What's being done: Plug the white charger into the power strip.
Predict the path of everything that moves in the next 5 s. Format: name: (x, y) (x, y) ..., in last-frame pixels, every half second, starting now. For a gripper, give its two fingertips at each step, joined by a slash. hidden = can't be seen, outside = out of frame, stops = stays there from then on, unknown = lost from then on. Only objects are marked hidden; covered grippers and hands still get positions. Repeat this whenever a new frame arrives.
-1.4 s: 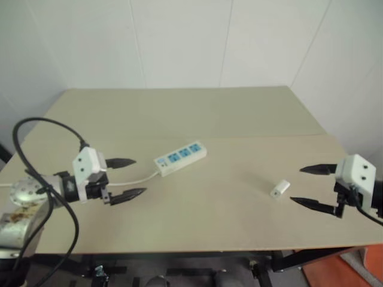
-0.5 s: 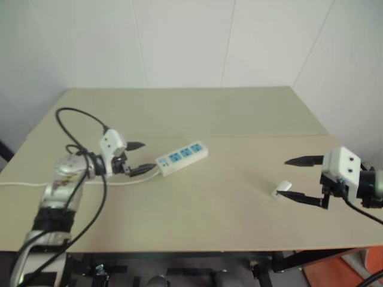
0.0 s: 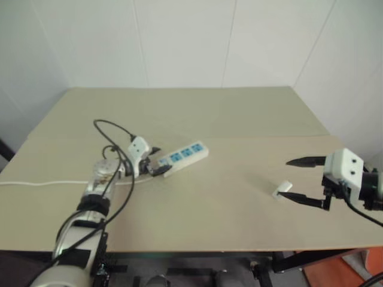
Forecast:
white power strip with blue sockets: (181, 158) (182, 159) (183, 160) (202, 175) (218, 195) (218, 198) (215, 197) (214, 197) stops
left gripper: (161, 149)/(172, 166) (163, 153)/(175, 169) (166, 157)/(177, 171) (181, 168)/(190, 187) (196, 184)/(201, 206) (196, 186)/(201, 208) (193, 186)/(199, 208) (192, 186)/(198, 208) stops
right gripper: (285, 163)/(278, 193) (284, 165)/(276, 194) (282, 166)/(275, 196) (282, 167)/(276, 197) (282, 174)/(289, 205) (281, 184)/(302, 207) (277, 188)/(303, 205) (271, 187)/(296, 203) (264, 186)/(288, 203) (264, 186)/(286, 204) (267, 185)/(287, 202)

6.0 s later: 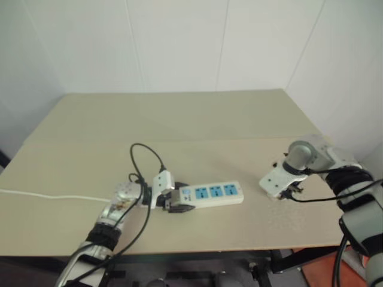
white power strip with blue sockets: (211, 195) (211, 193) (212, 193) (212, 194) (211, 196) (211, 198) (212, 199) (216, 202) (220, 206) (220, 207) (220, 202)
white charger: (276, 191) (260, 186) (231, 175) (209, 177) (200, 181) (198, 183) (200, 186) (205, 190) (211, 193) (211, 195) (211, 190)
left gripper: (189, 185)/(196, 207) (189, 183)/(195, 205) (190, 182)/(196, 204) (190, 183)/(196, 205) (189, 184)/(194, 207) (189, 185)/(193, 208) (190, 186)/(195, 210) (194, 189)/(198, 213) (198, 192)/(202, 216) (199, 193)/(201, 217) (199, 188)/(202, 211)
right gripper: (272, 187)/(280, 198) (255, 182)/(258, 195) (225, 171)/(224, 181) (203, 173)/(200, 182) (195, 176)/(192, 186) (193, 178)/(190, 188) (195, 182)/(192, 192) (200, 185)/(197, 195) (205, 188)/(202, 199) (206, 190)/(202, 201) (206, 184)/(203, 195)

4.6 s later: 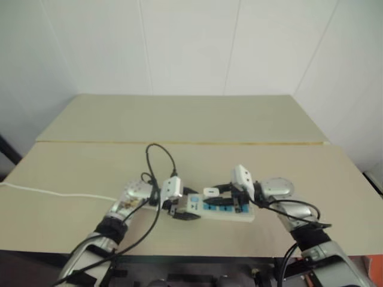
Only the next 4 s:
white power strip with blue sockets: (220, 207) (220, 200) (219, 197) (217, 196) (211, 196) (209, 196) (208, 196) (211, 195) (215, 192)
white charger: (211, 195) (211, 188) (209, 185) (207, 185) (202, 184) (200, 185) (199, 185) (202, 183) (207, 180)
left gripper: (199, 193)/(201, 217) (199, 187)/(202, 209) (198, 184)/(201, 207) (196, 185)/(199, 207) (190, 184)/(195, 206) (187, 185)/(193, 207) (187, 186)/(191, 207) (183, 183)/(187, 206) (177, 179)/(177, 206)
right gripper: (206, 190)/(202, 201) (206, 183)/(203, 193) (204, 181)/(201, 191) (202, 181)/(199, 191) (197, 181)/(194, 190) (194, 181)/(191, 191) (199, 179)/(195, 199) (205, 179)/(202, 204) (221, 178)/(222, 200)

